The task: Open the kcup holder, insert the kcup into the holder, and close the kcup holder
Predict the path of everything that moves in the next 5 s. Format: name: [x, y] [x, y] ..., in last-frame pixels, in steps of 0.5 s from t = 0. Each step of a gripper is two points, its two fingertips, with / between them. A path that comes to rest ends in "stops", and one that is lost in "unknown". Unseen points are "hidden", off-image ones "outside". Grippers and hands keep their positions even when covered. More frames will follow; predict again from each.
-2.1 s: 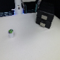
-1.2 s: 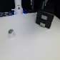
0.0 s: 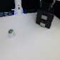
black K-cup holder drawer with gray handle: [45, 16] [45, 16] [45, 16] [45, 16] [45, 16] [45, 16] [45, 17] [44, 18] [44, 19] [44, 20] [44, 21]
robot gripper with teal fingertips: [41, 7]/[49, 10] [42, 11]/[49, 14] [42, 17]/[49, 20] [41, 18]/[48, 21] [41, 18]/[47, 20] [41, 19]/[47, 21] [41, 20]/[47, 22] [40, 22]/[46, 25] [39, 24]/[46, 27] [38, 26]/[45, 29] [38, 27]/[45, 30]

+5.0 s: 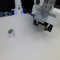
robot gripper with teal fingertips: [38, 27]/[45, 30] [37, 27]/[45, 31] [37, 27]/[45, 31] [37, 28]/[45, 32] [36, 27]/[44, 34] [32, 26]/[41, 34] [28, 25]/[34, 34] [25, 24]/[27, 34] [20, 24]/[21, 34] [16, 24]/[15, 34] [11, 25]/[9, 35]

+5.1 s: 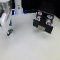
white K-cup with green lid: [11, 33] [11, 33] [11, 33] [11, 33] [11, 33] [11, 33] [15, 27] [19, 19] [23, 11] [28, 10] [33, 9]
robot gripper with teal fingertips: [10, 25]/[8, 35] [11, 27]/[9, 37] [11, 28]/[9, 38] [11, 29]/[9, 38] [12, 30]/[10, 37] [12, 31]/[11, 36] [15, 25]/[15, 29] [19, 17]/[19, 21] [24, 9]/[24, 12] [28, 7]/[29, 11] [32, 6]/[35, 9]

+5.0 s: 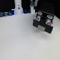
white K-cup with green lid: [33, 9] [36, 9] [37, 10] [38, 10] [39, 9] [40, 10] [43, 11] [44, 12] [45, 13] [45, 14] [44, 15]
robot gripper with teal fingertips: [32, 6]/[35, 9] [35, 6]/[39, 9] [36, 6]/[40, 9] [37, 7]/[41, 10] [38, 6]/[42, 9] [39, 7]/[43, 10] [42, 8]/[46, 10] [43, 9]/[48, 12] [43, 10]/[48, 13] [43, 11]/[48, 14] [43, 12]/[47, 15]

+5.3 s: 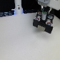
white K-cup with green lid: [44, 16] [44, 17] [44, 19] [44, 19] [44, 19] [44, 19] [44, 19] [44, 19] hidden hidden hidden
black K-cup holder drawer with gray handle: [43, 22] [43, 22] [43, 22] [43, 22] [43, 22] [43, 22] [43, 22] [43, 22] [44, 22] [44, 22] [44, 21]
robot gripper with teal fingertips: [42, 13]/[47, 15] [42, 15]/[47, 17] [41, 16]/[47, 18] [41, 15]/[49, 17] [41, 13]/[51, 16] [39, 17]/[49, 21] [37, 22]/[48, 26] [36, 25]/[47, 29] [37, 27]/[47, 30] [38, 29]/[47, 30] [39, 29]/[47, 29]

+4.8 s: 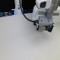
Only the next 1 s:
black K-cup holder drawer with gray handle: [44, 21] [44, 19] [45, 17]
robot gripper with teal fingertips: [38, 30]/[47, 30] [40, 27]/[48, 27] [42, 23]/[49, 23]

